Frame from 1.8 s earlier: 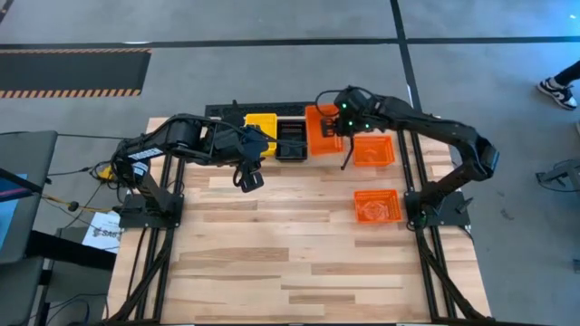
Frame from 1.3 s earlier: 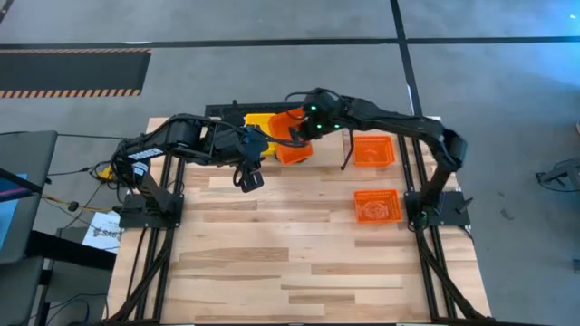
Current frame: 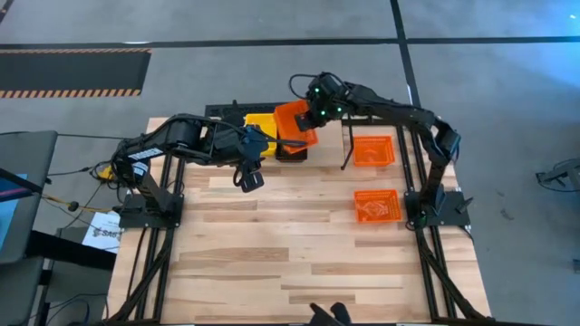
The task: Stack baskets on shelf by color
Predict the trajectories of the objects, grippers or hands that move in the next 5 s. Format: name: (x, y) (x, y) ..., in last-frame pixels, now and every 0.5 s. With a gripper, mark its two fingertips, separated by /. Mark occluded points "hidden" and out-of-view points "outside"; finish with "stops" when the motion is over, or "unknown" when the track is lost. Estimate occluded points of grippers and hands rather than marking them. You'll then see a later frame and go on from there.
orange plastic basket: (295, 127) (308, 135) (318, 135) (326, 134) (312, 126) (315, 137) (309, 137) (310, 137) (326, 153) (331, 175) (330, 169)
robot's right gripper: (300, 126)/(300, 126) (308, 136)/(308, 136) (322, 136)/(322, 136) (331, 136)/(331, 136) (316, 125)/(316, 125) (320, 136)/(320, 136) (312, 137)/(312, 137) (312, 139)/(312, 139) (339, 149)/(339, 149) (343, 179)/(343, 179) (338, 173)/(338, 173)

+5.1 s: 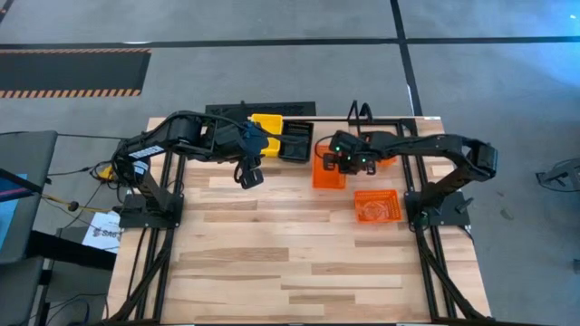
orange plastic basket: (330, 167) (329, 156) (330, 154) (327, 154) (324, 155) (321, 155) (320, 177) (316, 188) stops
robot's right gripper: (339, 171)/(339, 171) (336, 160)/(336, 160) (337, 157)/(338, 157) (335, 154)/(341, 154) (330, 146)/(337, 147) (328, 151)/(334, 151) (327, 159)/(335, 159) (324, 174)/(331, 174) (336, 190)/(344, 188) (327, 196)/(336, 194) (324, 208)/(331, 206)

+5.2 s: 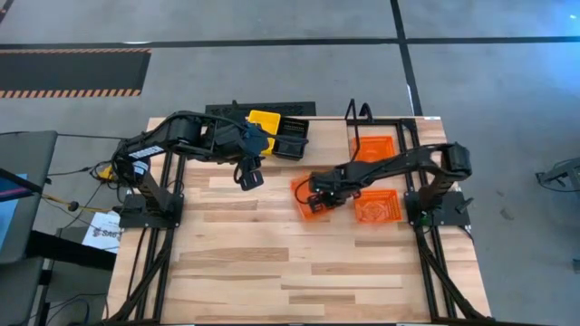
orange plastic basket: (313, 195) (310, 152) (316, 112) (313, 126) (320, 122) (323, 131) (326, 134) (324, 135) (324, 137) (327, 143) (329, 146)
robot's right gripper: (325, 205)/(326, 205) (326, 164)/(326, 164) (327, 125)/(327, 125) (329, 141)/(329, 140) (342, 133)/(342, 133) (336, 149)/(336, 149) (337, 150)/(337, 150) (336, 150)/(337, 150) (334, 149)/(339, 149) (339, 155)/(345, 155) (328, 145)/(334, 144)

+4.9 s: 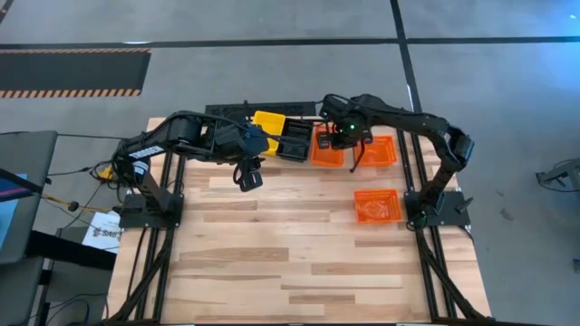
robot's left gripper: (261, 149)/(263, 159) (261, 149)/(263, 159) (261, 149)/(263, 159) (260, 149)/(263, 158) (260, 149)/(264, 158) (260, 148)/(264, 157) (258, 143)/(263, 151) (259, 147)/(265, 154) (264, 163)/(269, 170) (287, 192)/(290, 199) (291, 195)/(294, 203)
robot's right gripper: (333, 150)/(339, 149) (330, 148)/(336, 146) (345, 197)/(349, 191) (369, 216)/(372, 213) (378, 214)/(379, 213) (397, 202)/(397, 201) (398, 194)/(399, 193) (393, 198)/(394, 197) (391, 200)/(393, 199) (381, 210)/(384, 207) (377, 228)/(382, 219)

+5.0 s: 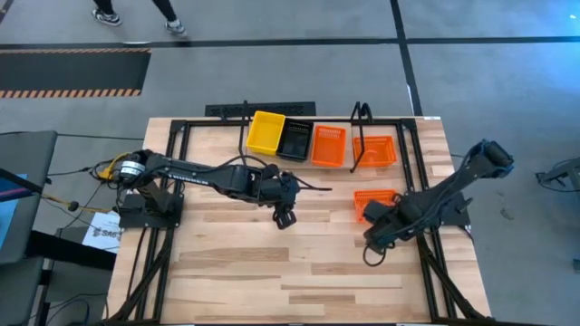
orange plastic basket: (377, 206) (377, 206) (377, 206) (377, 206) (378, 204) (378, 203) (379, 203) (365, 204) (347, 206) (329, 207) (326, 215)
robot's right gripper: (377, 228)/(382, 219) (369, 221)/(373, 212) (371, 226)/(375, 219) (373, 225)/(376, 217) (371, 222)/(372, 214) (362, 220)/(364, 212) (366, 220)/(368, 212) (359, 222)/(360, 219) (331, 210)/(331, 210) (311, 218)/(311, 218) (309, 231)/(310, 227)

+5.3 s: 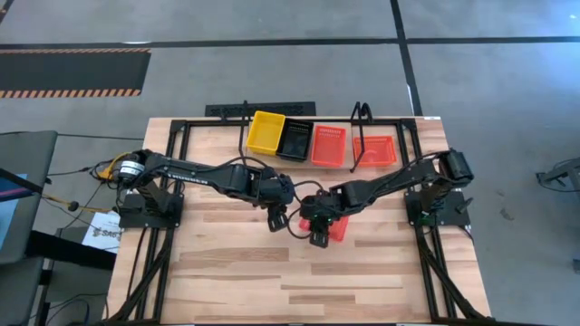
robot's left gripper: (283, 200)/(286, 208) (288, 201)/(289, 209) (310, 209)/(308, 218) (316, 206)/(313, 214) (320, 200)/(317, 207) (317, 196)/(314, 203) (316, 199)/(313, 206) (314, 199)/(312, 207) (288, 189)/(288, 189) (271, 169)/(271, 169) (246, 161)/(246, 161)
robot's right gripper: (308, 231)/(309, 222) (335, 222)/(339, 214) (347, 205)/(352, 199) (360, 184)/(362, 177) (364, 201)/(361, 191) (409, 236)/(398, 220) (412, 239)/(400, 223) (365, 234)/(360, 223) (363, 230)/(363, 230) (372, 218)/(372, 218) (347, 244)/(347, 244)

